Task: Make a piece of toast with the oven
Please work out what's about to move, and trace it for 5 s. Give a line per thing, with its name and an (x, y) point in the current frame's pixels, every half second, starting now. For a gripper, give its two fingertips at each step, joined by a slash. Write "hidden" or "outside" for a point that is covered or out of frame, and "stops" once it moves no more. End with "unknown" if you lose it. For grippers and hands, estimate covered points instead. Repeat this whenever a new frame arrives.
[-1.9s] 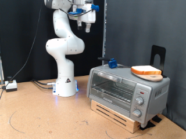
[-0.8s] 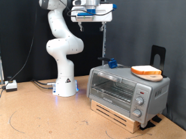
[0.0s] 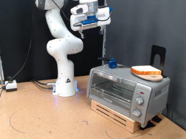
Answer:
glass toaster oven door: (111, 91) (111, 91) (111, 91) (111, 91) (111, 91) (111, 91) (110, 92) (107, 94) (104, 97) (102, 100) (101, 103)
gripper: (85, 38)/(100, 34) (89, 44)/(102, 39) (93, 47)/(105, 40) (93, 60)/(105, 54) (94, 63)/(105, 57) (91, 75)/(102, 69) (90, 79)/(101, 74) (81, 83)/(94, 79) (73, 89)/(87, 85) (70, 95)/(85, 91) (72, 100)/(87, 95)

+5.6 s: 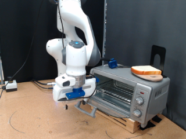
glass toaster oven door: (99, 107) (98, 112) (97, 116) stops
gripper: (67, 108)/(83, 104) (66, 117)/(82, 113) (64, 123)/(80, 120) (55, 120)/(71, 116) (63, 114)/(78, 106) (73, 100)/(85, 90) (73, 91)/(86, 82) (101, 80)/(105, 67) (111, 69)/(109, 56) (119, 59)/(113, 50) (116, 52)/(106, 46)

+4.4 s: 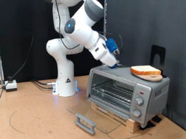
gripper: (117, 62)/(113, 51) (118, 52)/(108, 46) (119, 52)/(109, 47) (118, 46)/(110, 43) (113, 44)/(107, 41) (113, 51)/(106, 48) (113, 58)/(105, 54) (113, 63)/(105, 58) (115, 65)/(107, 60) (116, 65)/(108, 60) (115, 65)/(109, 62)

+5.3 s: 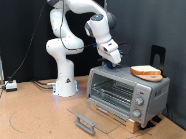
black spatula with blue grip block: (113, 64) (113, 63) (113, 60) (108, 60) (97, 61) (97, 60) (100, 61) (103, 64) (105, 67) (108, 67) (112, 66)
gripper: (113, 66)/(110, 63) (114, 65)/(110, 63) (114, 61)/(110, 59) (108, 62)/(106, 60) (95, 64)/(94, 61) (96, 62)/(95, 60) (100, 63)/(98, 61) (103, 66)/(101, 64) (105, 68)/(103, 66) (106, 71)/(104, 68) (111, 68)/(109, 66)

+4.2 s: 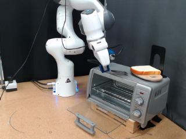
black spatula with blue grip block: (106, 68) (110, 67) (113, 66) (117, 65) (121, 67) (126, 67) (127, 66) (124, 66) (112, 67) (98, 68) (90, 68)
slice of white bread: (146, 70) (146, 70) (146, 69) (146, 69) (146, 70) (146, 69) (146, 66) (143, 65) (132, 65) (117, 66) (110, 66)
gripper: (105, 70)/(103, 67) (108, 70)/(106, 68) (113, 68)/(110, 66) (116, 67)/(114, 65) (121, 69)/(118, 67) (126, 70)/(123, 67) (128, 68)/(125, 66) (125, 68)/(122, 66) (112, 70)/(109, 68) (97, 71)/(95, 68) (88, 71)/(87, 68)

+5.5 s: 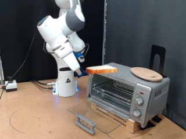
black spatula with blue grip block: (81, 72) (72, 80) (67, 89) (66, 94) (66, 95) (74, 95) (84, 94) (95, 91) (99, 90) (97, 88) (90, 88)
slice of white bread: (101, 69) (92, 79) (87, 89) (86, 93) (86, 94) (93, 93) (102, 92) (112, 89) (115, 89) (114, 89) (112, 90)
gripper: (80, 74)/(79, 72) (69, 82)/(68, 79) (65, 92)/(64, 89) (65, 97)/(63, 93) (65, 98)/(63, 94) (71, 98)/(69, 94) (83, 97)/(81, 94) (95, 94)/(91, 91) (100, 92)/(95, 90) (98, 89)/(93, 88) (91, 90)/(86, 88)

